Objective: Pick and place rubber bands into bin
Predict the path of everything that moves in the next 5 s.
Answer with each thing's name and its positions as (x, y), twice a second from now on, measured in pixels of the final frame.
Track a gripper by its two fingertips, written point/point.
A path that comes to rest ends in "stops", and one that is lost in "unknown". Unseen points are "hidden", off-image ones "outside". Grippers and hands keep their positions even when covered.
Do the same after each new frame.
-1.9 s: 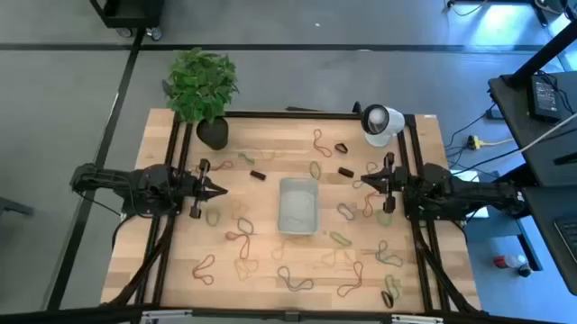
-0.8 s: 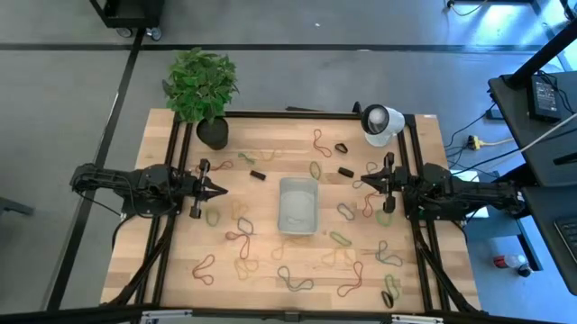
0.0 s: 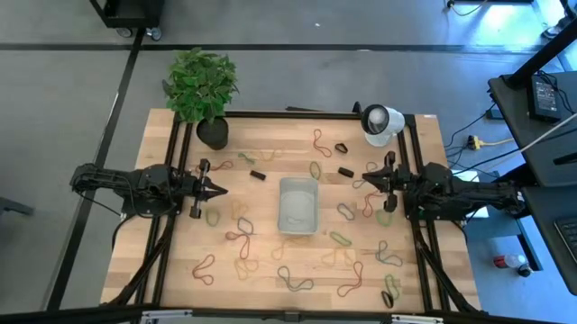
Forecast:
robot's right gripper: (362, 176)/(363, 174) (367, 170)/(367, 169) (363, 141)/(363, 141) (343, 150)/(346, 146) (340, 172)/(348, 162) (345, 177)/(350, 172) (352, 164)/(353, 164) (325, 154)/(325, 154) (292, 194)/(292, 194) (294, 209)/(294, 209) (293, 212)/(297, 206)

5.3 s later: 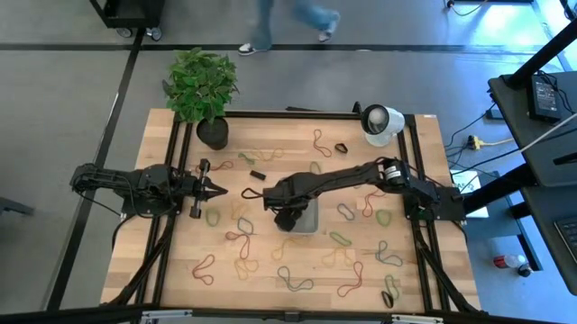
robot's left gripper: (228, 192)/(228, 192) (228, 192)/(228, 192) (229, 189)/(229, 189) (237, 168)/(237, 168) (216, 166)/(222, 171) (214, 163)/(221, 168) (218, 169)/(221, 172) (218, 172)/(218, 172) (230, 179)/(230, 179) (284, 186)/(284, 186) (302, 199)/(302, 199)
robot's right gripper: (293, 211)/(298, 204) (300, 199)/(301, 197) (331, 213)/(331, 213) (347, 198)/(347, 198) (351, 191)/(351, 191) (350, 186)/(350, 186) (351, 177)/(351, 177) (351, 174)/(352, 174) (352, 175)/(352, 175) (352, 179)/(352, 179) (352, 186)/(352, 185)

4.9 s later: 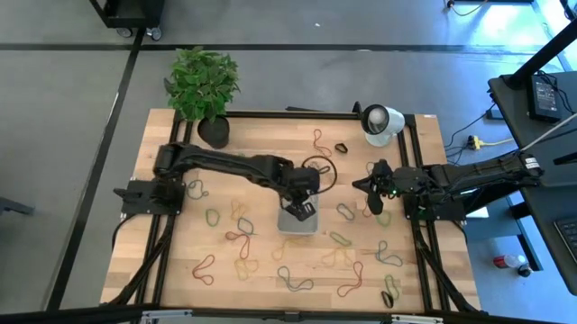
robot's left gripper: (305, 198)/(305, 198) (296, 200)/(297, 201) (294, 194)/(298, 200) (285, 180)/(285, 180) (258, 184)/(258, 184) (240, 184)/(240, 184) (236, 186)/(236, 187) stops
robot's right gripper: (352, 185)/(352, 184) (352, 187)/(352, 187) (353, 188)/(353, 188) (352, 187)/(352, 187) (346, 193)/(346, 193) (350, 209)/(353, 205) (349, 214)/(351, 213) (354, 200)/(354, 200) (308, 190)/(308, 190) (299, 209)/(301, 207) (301, 212)/(306, 203)

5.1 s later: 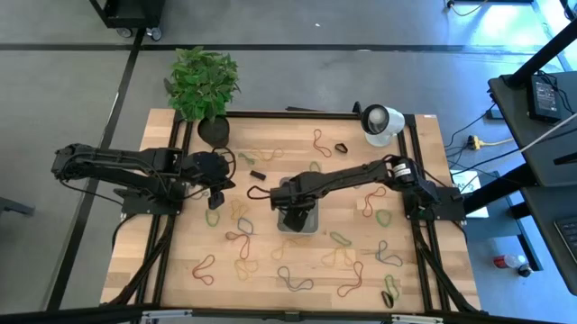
robot's left gripper: (235, 186)/(235, 186) (237, 184)/(237, 184) (237, 185)/(238, 192) (220, 205)/(222, 212) (212, 210)/(214, 216) (229, 219)/(229, 219) (230, 207)/(231, 208) (213, 210)/(217, 217) (215, 214)/(216, 219) (238, 219)/(238, 219) (280, 186)/(280, 187)
robot's right gripper: (301, 212)/(306, 202) (312, 189)/(313, 186) (355, 200)/(356, 199) (363, 204)/(364, 203) (364, 204)/(364, 203) (367, 201)/(367, 201) stops

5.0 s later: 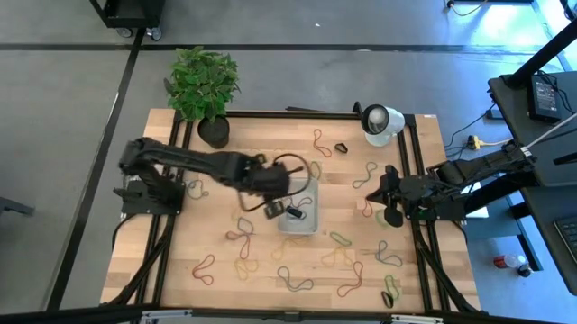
robot's left gripper: (280, 186)/(280, 187) (297, 191)/(297, 191) (296, 197)/(297, 203) (287, 179)/(288, 184) (256, 181)/(256, 182) (235, 182)/(235, 182) stops
robot's right gripper: (366, 200)/(366, 200) (365, 199)/(365, 198) (365, 199)/(365, 198) (364, 198)/(364, 198) (345, 175)/(345, 175) (363, 169)/(367, 169) (365, 179)/(371, 181) (369, 181)/(369, 181) (355, 167)/(355, 167) (310, 178)/(310, 178) (305, 195)/(306, 194)

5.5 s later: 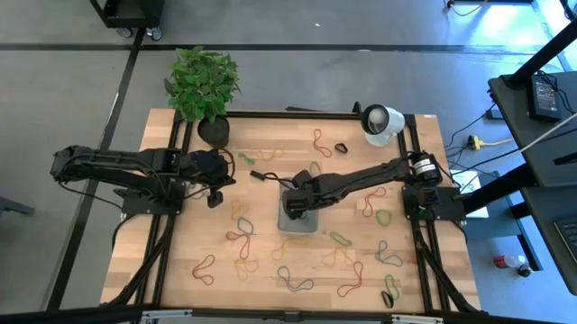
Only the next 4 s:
robot's left gripper: (236, 182)/(236, 182) (236, 179)/(236, 181) (235, 172)/(237, 177) (241, 188)/(244, 192) (234, 199)/(237, 201) (235, 204)/(235, 204) (237, 203)/(237, 203) (257, 190)/(257, 190) (291, 177)/(291, 177)
robot's right gripper: (303, 196)/(308, 193) (302, 194)/(306, 191) (338, 191)/(338, 191) (361, 191)/(361, 190) stops

